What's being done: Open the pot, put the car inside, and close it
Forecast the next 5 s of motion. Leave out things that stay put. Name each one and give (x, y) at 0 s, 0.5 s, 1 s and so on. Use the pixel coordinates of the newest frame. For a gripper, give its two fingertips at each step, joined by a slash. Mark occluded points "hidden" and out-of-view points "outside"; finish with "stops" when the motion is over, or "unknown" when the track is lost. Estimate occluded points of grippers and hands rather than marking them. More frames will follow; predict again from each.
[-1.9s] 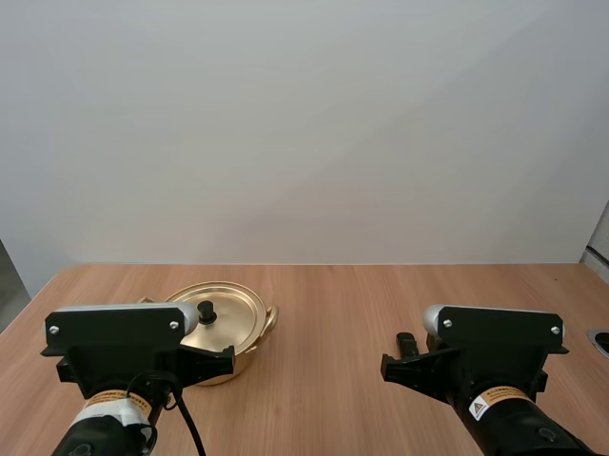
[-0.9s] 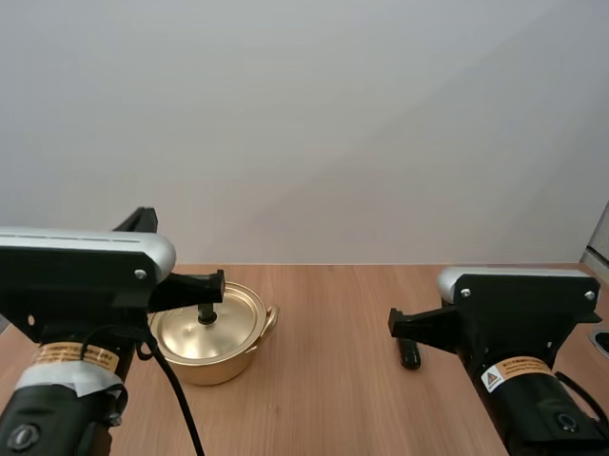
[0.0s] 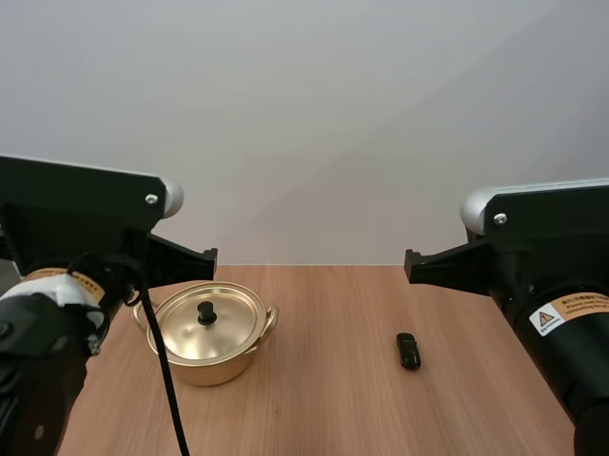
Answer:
gold pot lid with black knob: (207, 323) (207, 323) (207, 323) (207, 323) (207, 323) (207, 323) (207, 323) (207, 323) (207, 323) (208, 325) (207, 280)
robot's left gripper: (143, 212)/(143, 212) (186, 189)/(186, 189) (208, 236)/(208, 236) (198, 259)/(219, 268) (185, 272)/(224, 289) (187, 301)/(225, 317) (188, 304)/(224, 321) (190, 304)/(222, 321) (192, 306)/(224, 322) (199, 304)/(219, 315) (201, 303)/(214, 310)
robot's right gripper: (475, 202)/(475, 202) (450, 243)/(450, 243) stops

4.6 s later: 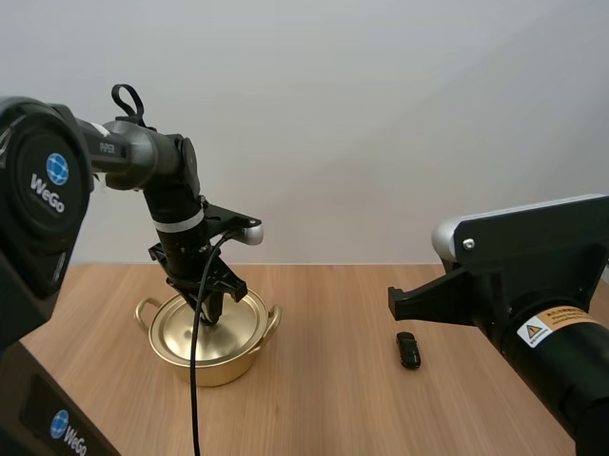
gold pot lid with black knob: (208, 325) (207, 269) (201, 196) (176, 56) (133, 0) (99, 0) hidden hidden hidden hidden (98, 0)
robot's left gripper: (201, 306)/(216, 314) (201, 295)/(214, 302) (195, 178)/(212, 186) outside outside outside outside outside outside outside outside
robot's right gripper: (447, 242)/(447, 242) (446, 243)/(446, 243) (444, 246)/(444, 246) (437, 249)/(437, 249) (430, 232)/(430, 232) (407, 278)/(407, 278) (413, 310)/(413, 310) (398, 313)/(429, 301) (395, 329)/(427, 318) (386, 346)/(416, 337) (394, 352)/(413, 346)

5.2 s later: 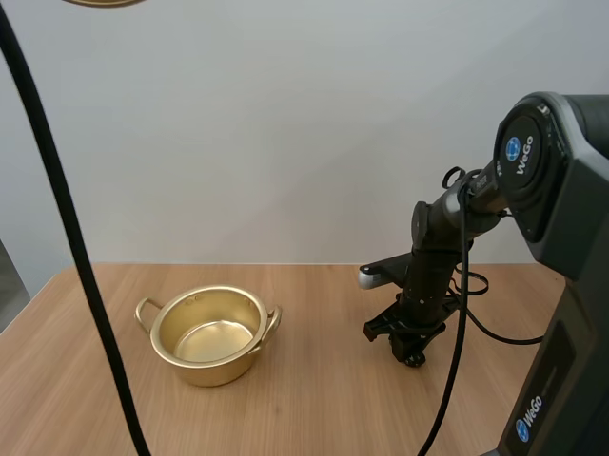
black toy car: (411, 350) (385, 262) (285, 208) (249, 256) (214, 304) (209, 322) (211, 332) (211, 335) (216, 348) stops
robot's right gripper: (394, 352)/(412, 346) (374, 271)/(391, 265) (272, 205)/(288, 199) (185, 268)/(200, 255) (190, 310)/(203, 296) (201, 334)/(212, 320) (201, 337)/(213, 323) (200, 338)/(211, 324) (207, 351)/(217, 337) (208, 353)/(217, 338) (204, 356)/(219, 334)

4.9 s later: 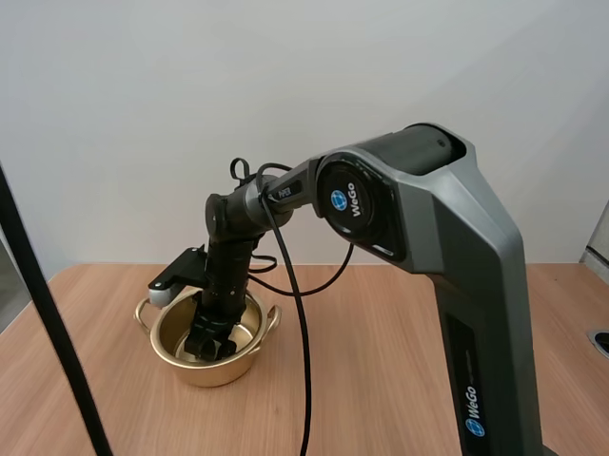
gold pot lid with black knob: hidden hidden hidden hidden (127, 21) (161, 128) (195, 235) (207, 295) (204, 315) (207, 316) (207, 320)
robot's left gripper: outside outside outside outside outside/(128, 4) (157, 146)/(182, 157) (188, 230)/(207, 238) (197, 277)/(214, 284) (195, 296)/(211, 304) (198, 298)/(213, 306) (200, 299)/(215, 307)
robot's right gripper: (205, 355)/(218, 336) (200, 344)/(216, 321) (198, 262)/(214, 243) (307, 139)/(307, 139) (438, 29)/(438, 29) outside outside outside outside outside outside

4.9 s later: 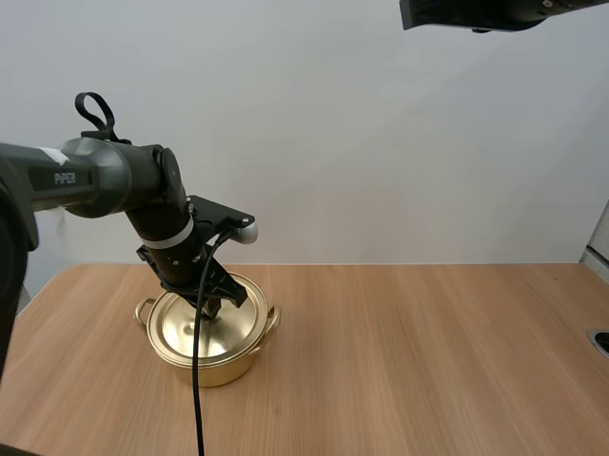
robot's left gripper: (199, 299)/(214, 307) (200, 307)/(215, 314) (201, 311)/(215, 318) (194, 304)/(223, 318) (185, 241)/(224, 251) (151, 133)/(202, 134) (121, 182)/(180, 181) (130, 225)/(165, 222) (164, 227)/(164, 227) (173, 267)/(173, 267) (172, 263)/(172, 263)
robot's right gripper: outside (458, 4)/(458, 4) (457, 8)/(457, 8) (456, 10)/(456, 10) (455, 13)/(455, 13) (455, 14)/(455, 14) (452, 2)/(452, 2) outside (456, 1)/(456, 1) outside outside

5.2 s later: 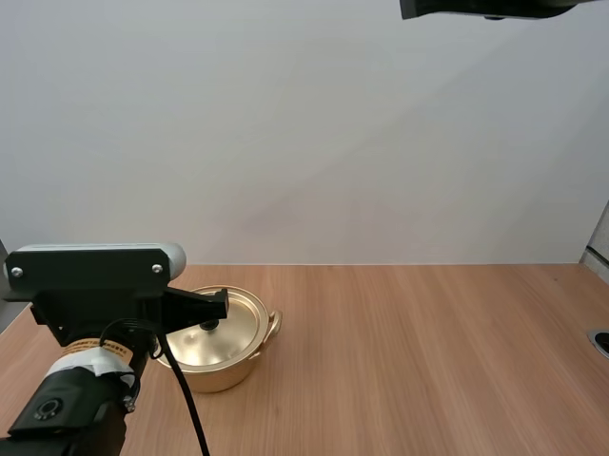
robot's left gripper: (160, 258)/(160, 258) (162, 262)/(162, 262) (180, 317)/(180, 317) stops
robot's right gripper: outside outside outside (423, 101)/(423, 101) (416, 184)/(416, 184) (405, 240)/(405, 240) (426, 256)/(426, 256) (433, 276)/(433, 276) (446, 305)/(446, 305) (446, 315)/(446, 315) (439, 335)/(439, 335)

